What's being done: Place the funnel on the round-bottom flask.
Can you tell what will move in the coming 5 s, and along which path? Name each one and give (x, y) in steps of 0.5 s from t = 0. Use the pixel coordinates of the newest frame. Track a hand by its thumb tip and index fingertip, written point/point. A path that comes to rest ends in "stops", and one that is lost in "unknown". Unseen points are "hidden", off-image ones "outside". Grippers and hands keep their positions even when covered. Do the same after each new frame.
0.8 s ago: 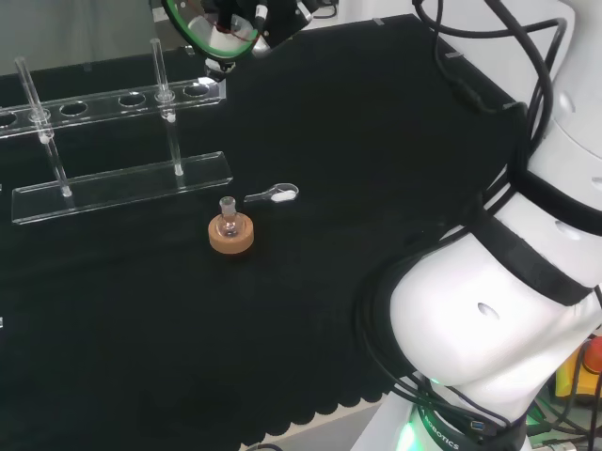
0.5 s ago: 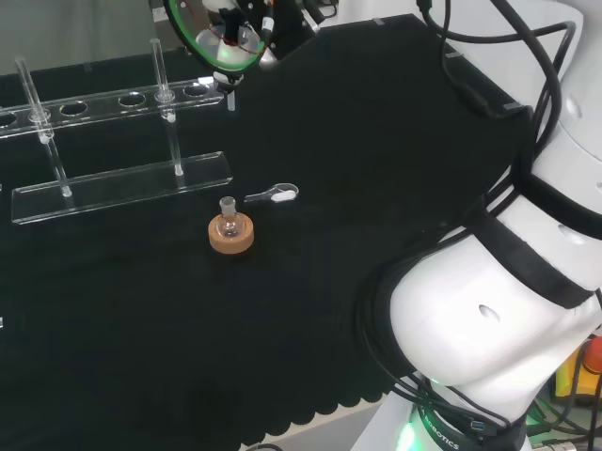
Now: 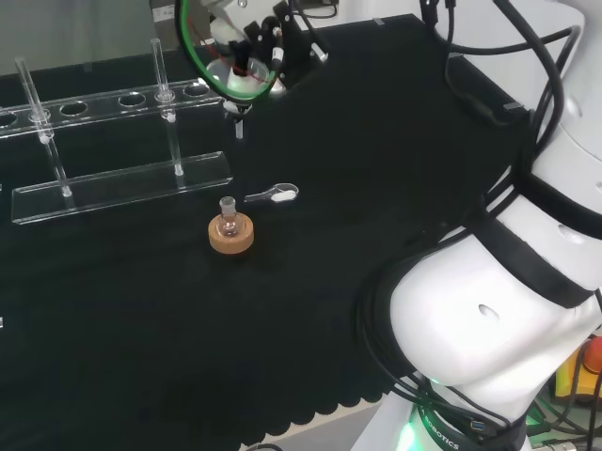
translucent plastic funnel: (236, 94) (221, 114) (206, 133) (220, 141) (231, 147) (221, 159) (215, 164) (216, 162) (219, 162) (226, 163) (225, 165)
white and black robot hand: (235, 117)/(239, 102) (220, 138)/(225, 123) (205, 158)/(211, 143) (220, 164)/(225, 150) (231, 170)/(236, 156) (221, 181)/(226, 167) (215, 186)/(221, 172) (216, 185)/(222, 171) (219, 184)/(225, 170) (226, 186)/(232, 172) (224, 187)/(231, 172)

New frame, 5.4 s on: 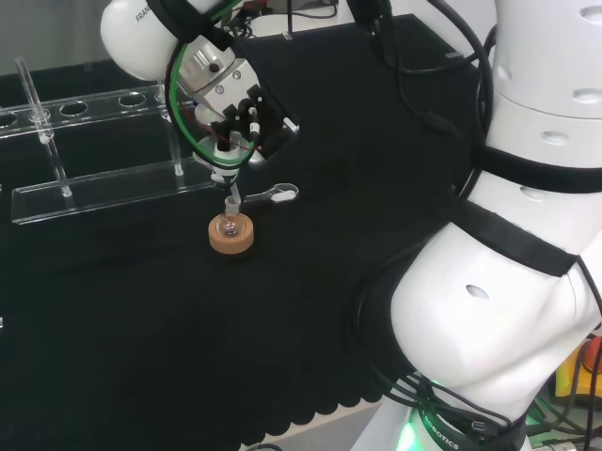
translucent plastic funnel: (223, 166) (219, 168) (217, 171) (215, 173) (216, 175) (216, 176) (217, 178) (220, 185) stops
white and black robot hand: (221, 187)/(229, 173) (218, 189)/(225, 175) (216, 191)/(223, 177) (214, 194)/(221, 179) (214, 196)/(221, 181) (214, 198)/(222, 182) (214, 199)/(223, 183) (215, 199)/(221, 177) (211, 187)/(211, 150) (206, 173)/(200, 118) (202, 161)/(191, 92)

